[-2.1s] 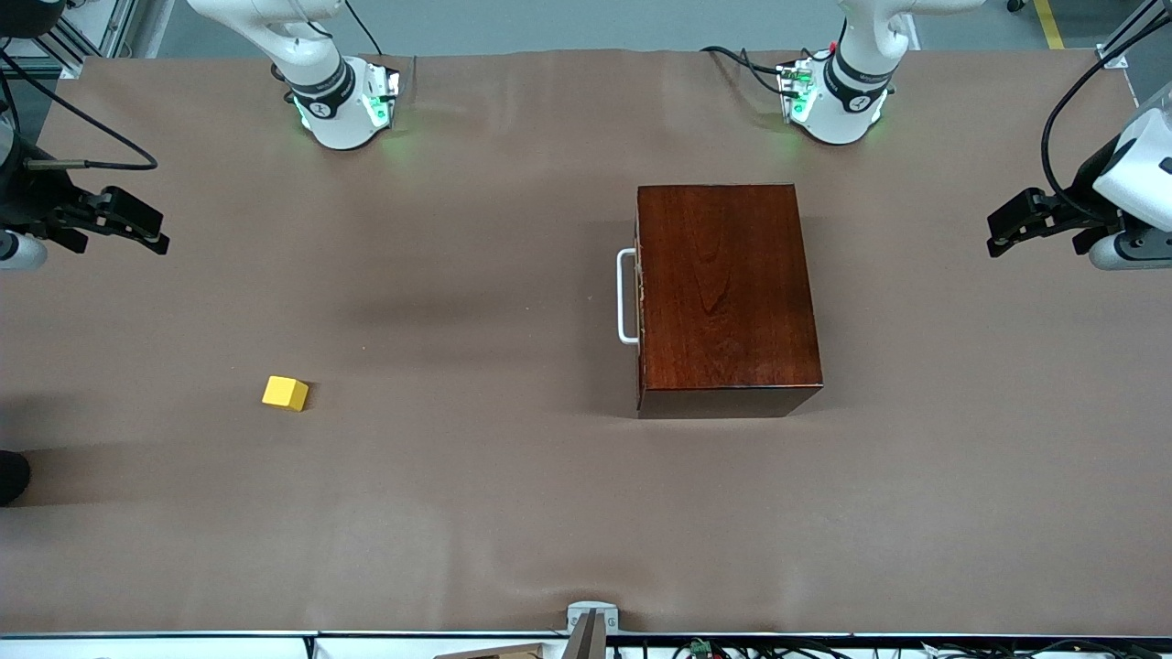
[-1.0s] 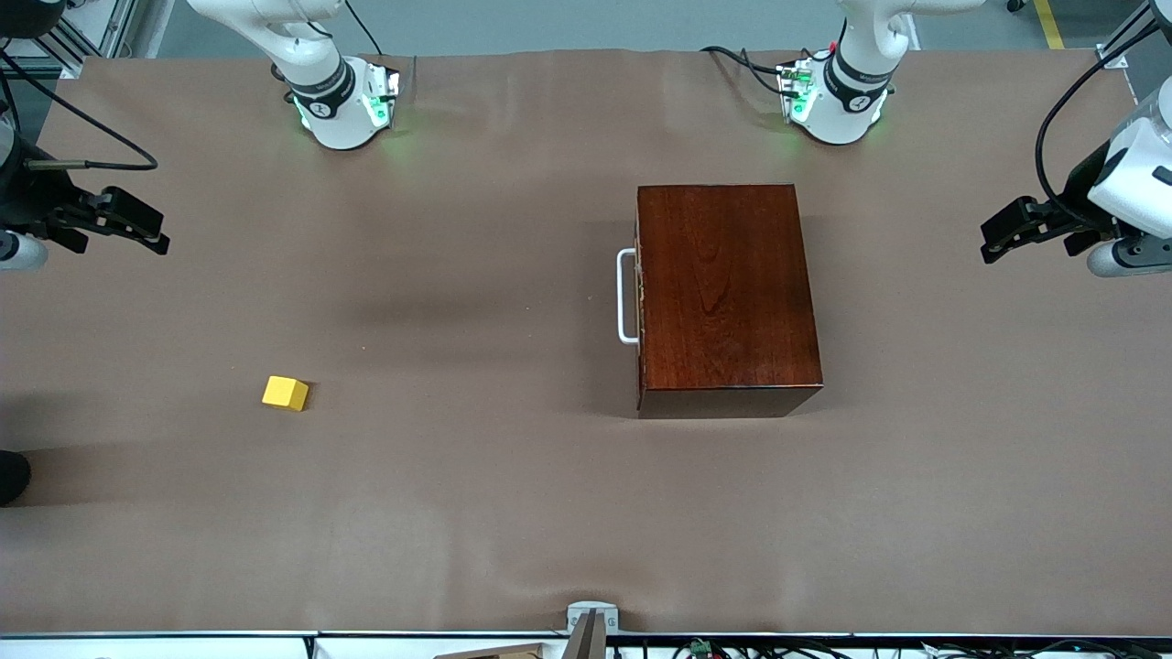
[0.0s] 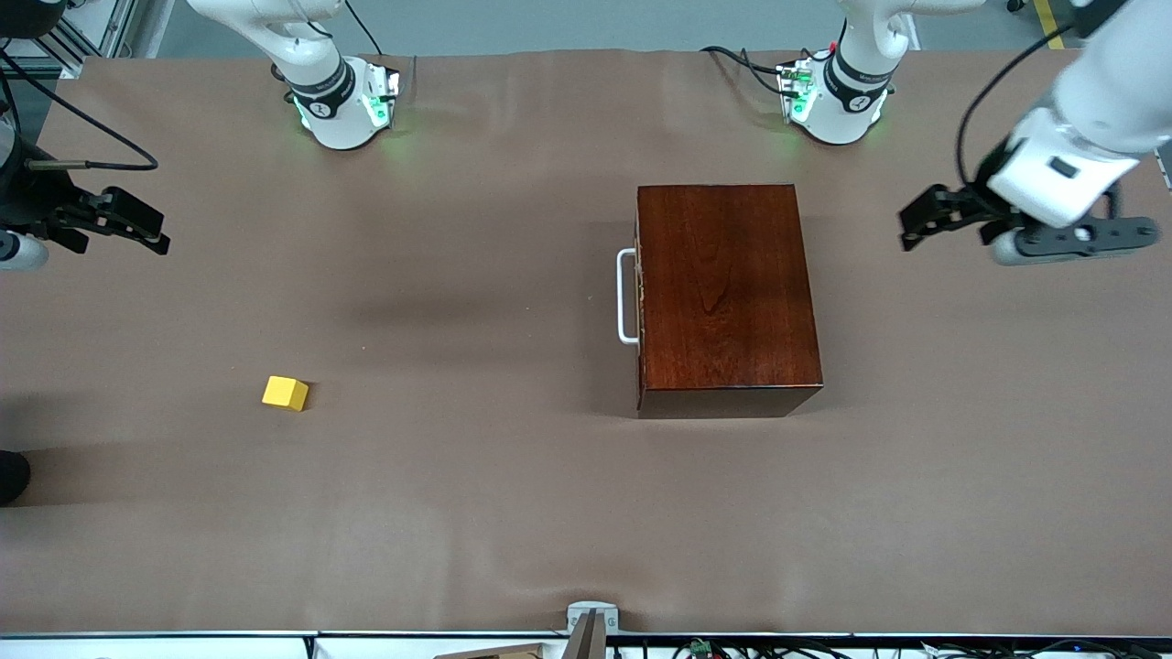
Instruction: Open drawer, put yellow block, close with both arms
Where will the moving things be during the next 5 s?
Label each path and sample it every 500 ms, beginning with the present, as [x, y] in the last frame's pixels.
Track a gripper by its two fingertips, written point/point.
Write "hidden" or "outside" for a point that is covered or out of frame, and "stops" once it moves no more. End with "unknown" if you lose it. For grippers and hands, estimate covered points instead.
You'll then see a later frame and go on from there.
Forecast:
wooden drawer with white handle: [710, 298] [710, 298] [710, 298] [710, 298] [710, 298] [710, 298] [710, 298] [710, 298] [707, 298] [700, 298] [683, 298]
robot's left gripper: [907, 245]/[980, 239] [744, 258]/[813, 250] [584, 231]/[648, 225] [559, 262]/[616, 255] [560, 269]/[613, 265] [569, 278]/[620, 273] [576, 284]/[624, 280] [576, 287]/[624, 283] [566, 296]/[615, 292] [558, 300]/[608, 296] [537, 299]/[587, 298]
robot's right gripper: [89, 247]/[164, 248] [89, 247]/[165, 248] [90, 247]/[165, 248] [96, 255]/[170, 256] [146, 310]/[212, 311] [190, 351]/[251, 351] [206, 385]/[262, 388] [230, 388]/[280, 393] [253, 389]/[300, 395] [266, 387]/[306, 392] [265, 401]/[292, 404]

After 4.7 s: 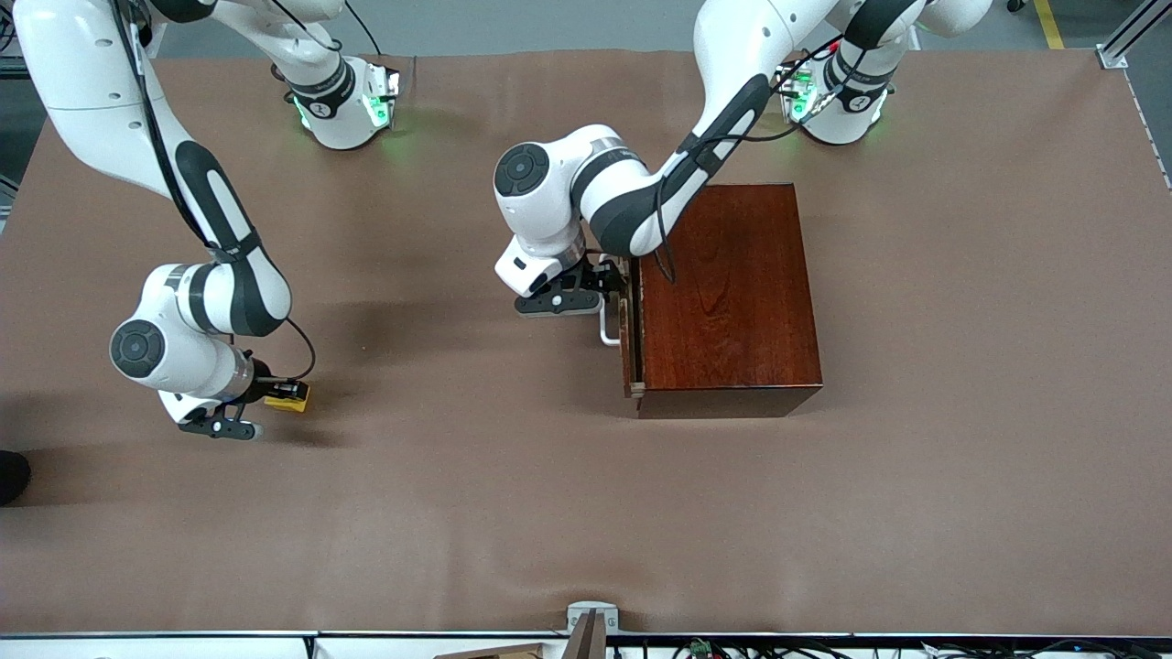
yellow block: [286, 394] [265, 407] [247, 417] [235, 416] [252, 417] [270, 418] [289, 419] [358, 393] [435, 363] [513, 333] [580, 307]
wooden drawer with white handle: [698, 298] [674, 298] [653, 298] [640, 298] [633, 298] [626, 298] stops
robot's left gripper: [556, 301]/[605, 297] [526, 297]/[576, 297] [511, 296]/[562, 298] [499, 293]/[550, 296] [495, 292]/[546, 295] [481, 292]/[532, 293] [473, 295]/[526, 294] [538, 296]/[598, 281] [764, 289]/[834, 275] [896, 249]/[966, 233] [1000, 258]/[1071, 248]
robot's right gripper: [272, 391]/[300, 394] [257, 411]/[285, 411] [226, 422]/[258, 414] [216, 422]/[247, 407] [217, 425]/[245, 403] [241, 433]/[260, 403] [275, 438]/[282, 404] [328, 419]/[328, 384] [429, 376]/[426, 341] [504, 349]/[504, 314] [587, 315]/[584, 285]

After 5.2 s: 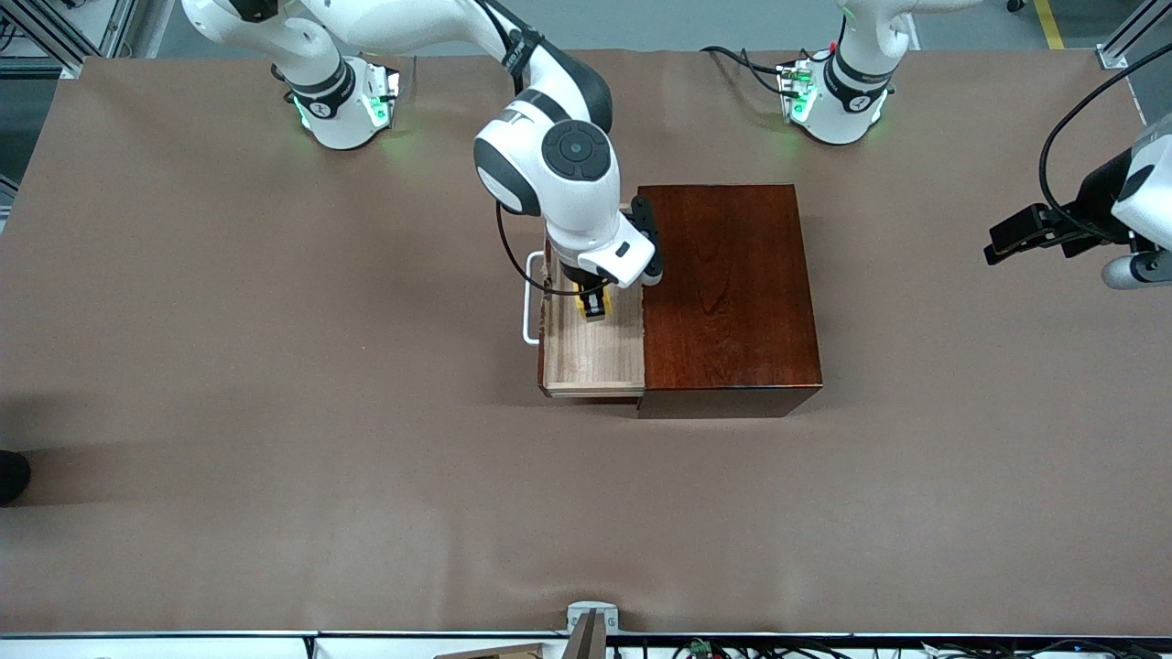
robot's left gripper: [992, 258]/[1064, 251] [992, 258]/[1066, 256] [994, 258]/[1068, 256] [995, 258]/[1069, 256] [996, 259]/[1069, 256] [989, 258]/[1063, 256] [841, 218]/[917, 238] [645, 162]/[699, 206] [515, 185]/[528, 241] [506, 242]/[505, 292] [529, 274]/[528, 323]
robot's right gripper: [592, 314]/[588, 285] [590, 320]/[586, 292] [596, 320]/[592, 290] [594, 334]/[589, 285] [530, 334]/[543, 279] [326, 353]/[380, 304] [91, 322]/[171, 291] [63, 248]/[139, 241] [47, 231]/[122, 232] [62, 229]/[136, 231] [72, 232]/[146, 235]

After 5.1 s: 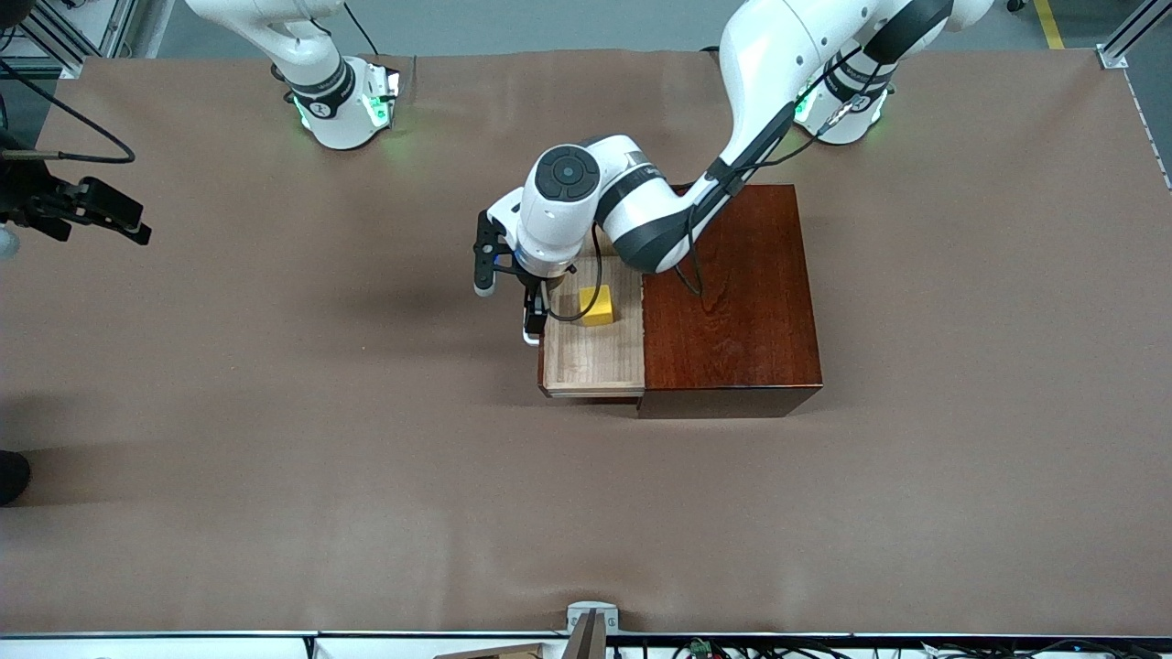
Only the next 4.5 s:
yellow block: [595, 306] [603, 306] [623, 306] hidden hidden hidden hidden hidden hidden hidden
wooden drawer with white handle: [619, 298] [629, 298] [650, 298] [688, 298] [700, 298] [704, 298] stops
robot's left gripper: [531, 276]/[530, 324] [540, 279]/[540, 327] [562, 278]/[562, 327] [602, 281]/[605, 331] [632, 287]/[637, 338] [607, 299]/[624, 347] [653, 296]/[698, 339] [862, 292]/[942, 311] [951, 263]/[1036, 259] [992, 264]/[1071, 257]

